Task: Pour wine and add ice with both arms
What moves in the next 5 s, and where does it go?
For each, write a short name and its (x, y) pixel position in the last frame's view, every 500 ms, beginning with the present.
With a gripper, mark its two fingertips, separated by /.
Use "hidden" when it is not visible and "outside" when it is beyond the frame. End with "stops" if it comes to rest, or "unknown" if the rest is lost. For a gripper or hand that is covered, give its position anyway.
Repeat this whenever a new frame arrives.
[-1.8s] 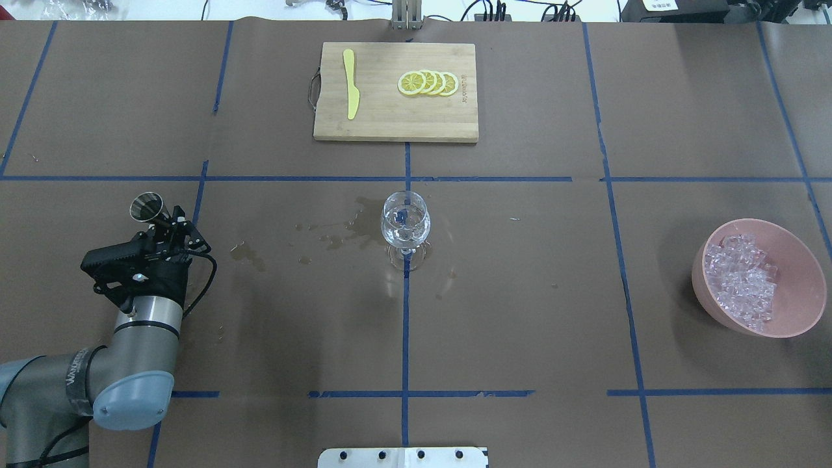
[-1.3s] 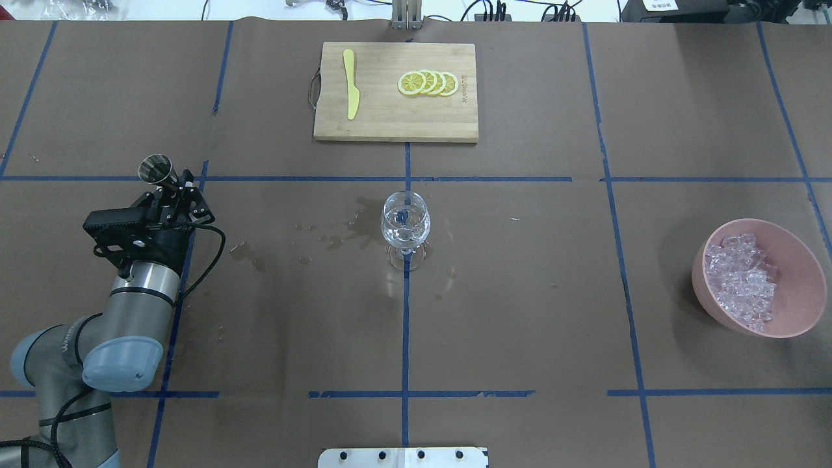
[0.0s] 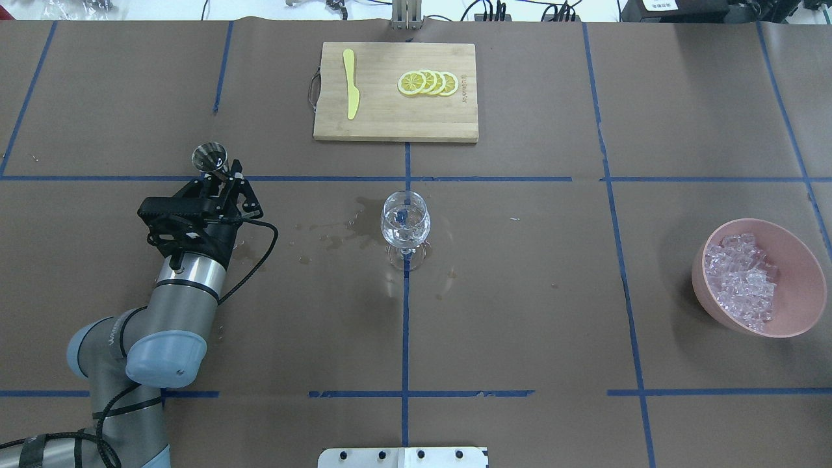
steel jigger: (222, 174) (257, 176) (291, 179) (326, 180) (346, 185) (360, 185) (362, 185) (363, 185) (360, 179) (357, 173) (356, 170)
robot's left gripper: (225, 163)/(238, 164) (263, 156)/(275, 157) (296, 165)/(310, 168) (325, 169)/(339, 173) (340, 169)/(353, 175) (357, 169)/(370, 176) (362, 170)/(374, 178) (361, 169)/(372, 177) (356, 156)/(366, 165) (351, 151)/(360, 161) (352, 153)/(359, 163)

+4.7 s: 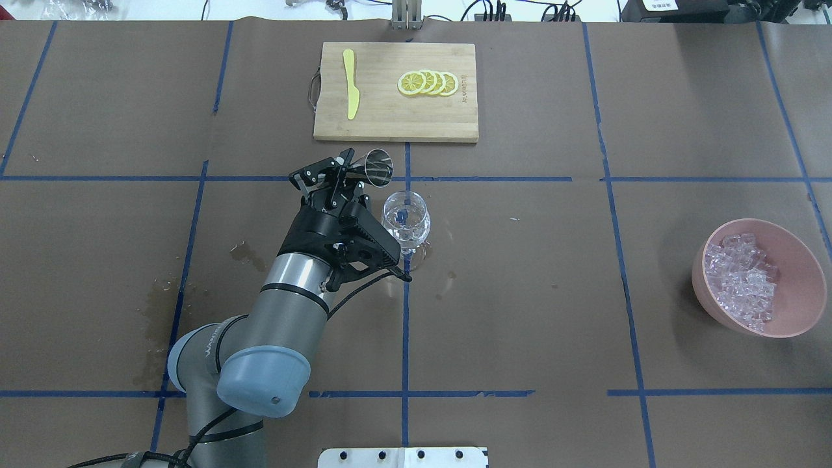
steel jigger: (356, 170) (356, 170) (356, 169) (357, 170) (360, 168) (360, 165) (358, 165) (356, 168) (355, 171) (349, 168) (341, 157)
robot's right gripper: outside outside outside outside outside outside outside outside outside outside (811, 181)/outside

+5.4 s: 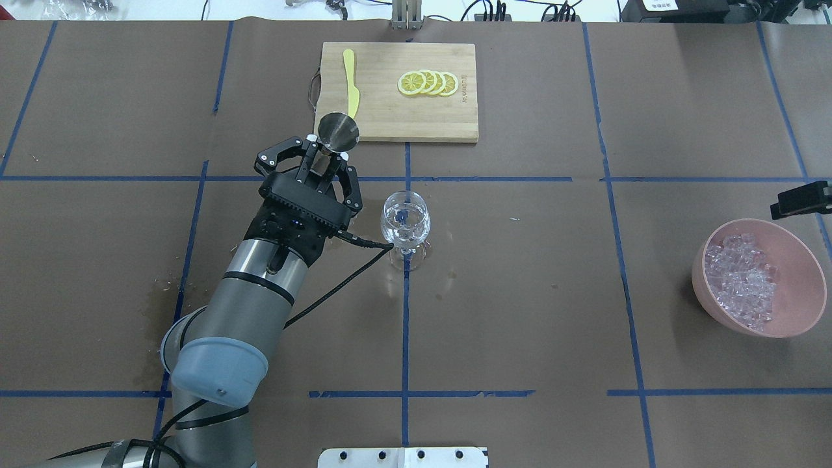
steel jigger: (334, 148) (290, 156) (265, 163) (253, 165) (235, 170) (219, 175) (210, 176) (198, 181) (179, 189) (157, 206) (136, 221)
clear ice cube: (742, 279) (742, 279) (742, 279) (742, 279) (742, 279) (742, 279) (742, 279) (744, 278) (751, 270) (747, 254) (741, 237)
robot's left gripper: (329, 128)/(343, 135) (289, 137)/(303, 143) (267, 143)/(281, 148) (258, 144)/(272, 150) (241, 151)/(255, 156) (220, 157)/(234, 162) (214, 158)/(228, 163) (205, 162)/(219, 167) (186, 177)/(199, 181) (154, 201)/(166, 204) (143, 215)/(154, 216)
robot's right gripper: (772, 216)/(831, 215) (755, 237)/(812, 233) (741, 254)/(795, 250) (733, 277)/(786, 272) (730, 283)/(781, 278) (728, 283)/(771, 279) (732, 284)/(759, 281) (737, 284)/(748, 283) (746, 271)/(757, 271) (750, 252)/(761, 252) (734, 237)/(745, 237)

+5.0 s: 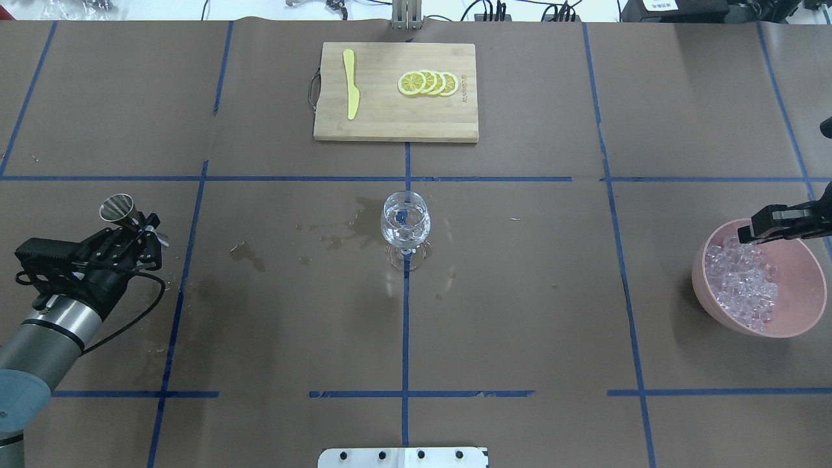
steel jigger: (137, 221) (126, 224) (131, 234) (135, 240) (140, 242) (143, 244) (144, 245) (147, 247) stops
clear ice cube: (744, 239) (711, 209) (682, 189) (664, 175) (658, 170) (643, 176) (629, 183) (607, 189) (589, 194) (577, 199) (567, 202)
robot's left gripper: (145, 215)/(156, 216) (132, 214)/(144, 215) (136, 226)/(148, 226) (143, 231)/(154, 231) (147, 232)/(158, 232) (151, 233)/(162, 233) (151, 234)/(162, 234) (150, 234)/(164, 234) (147, 234)/(166, 235) (133, 237)/(177, 239) (133, 245)/(182, 249)
robot's right gripper: (736, 238)/(747, 238) (702, 209)/(714, 210) (668, 184)/(680, 186) (654, 174)/(666, 177) (645, 167)/(657, 170) (633, 175)/(645, 178) (621, 179)/(633, 182) (594, 184)/(607, 187) (579, 190)/(592, 192) (568, 197)/(581, 199) (560, 198)/(573, 200)

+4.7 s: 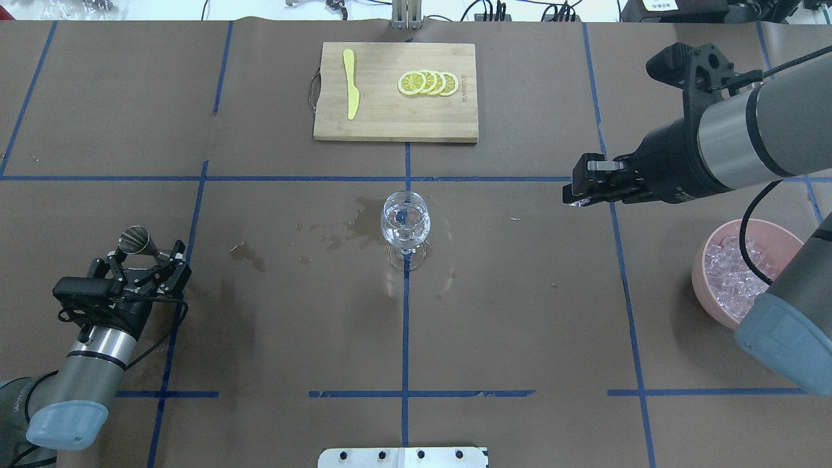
clear ice cube: (573, 202) (564, 202) (554, 203) (543, 203) (511, 203) (475, 199) (447, 198) (423, 202) (400, 205) stops
robot's left gripper: (131, 240)/(181, 243) (128, 248)/(177, 253) (123, 269)/(171, 277) (130, 296)/(177, 307) (121, 314)/(170, 329) (120, 324)/(169, 340) (114, 328)/(163, 346) (107, 328)/(156, 346) (103, 322)/(152, 339) stops
robot's right gripper: (564, 197)/(576, 200) (559, 198)/(572, 200) (549, 200)/(561, 202) (535, 198)/(547, 200) (504, 196)/(517, 198) (467, 195)/(480, 197) (429, 185)/(442, 187) (410, 183)/(423, 185) (398, 203)/(411, 205) stops

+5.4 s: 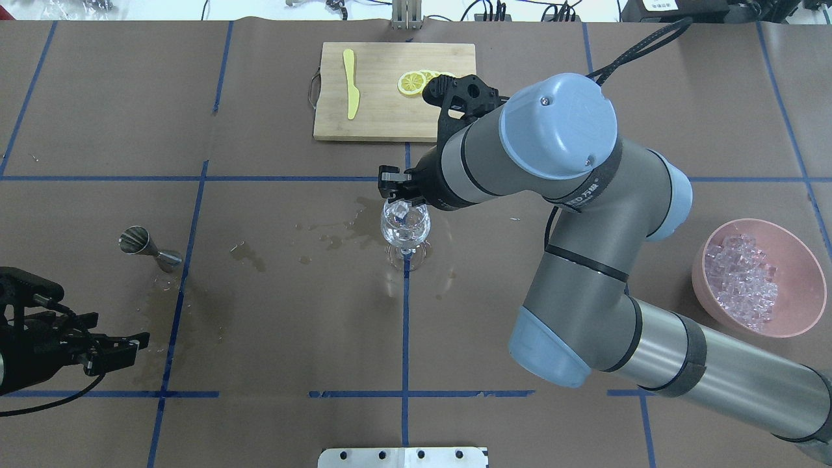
clear ice cube: (402, 205) (405, 223) stops
robot's left gripper: (99, 319)/(147, 338) (95, 318)/(141, 338) (67, 295)/(111, 319) (38, 236)/(84, 263) outside/(40, 182) outside outside outside outside outside outside
robot's right gripper: (394, 197)/(410, 200) (379, 192)/(426, 200) (378, 186)/(434, 196) (392, 171)/(450, 183) (458, 140)/(515, 154) (550, 136)/(608, 136) (669, 137)/(727, 124) (803, 140)/outside outside outside outside

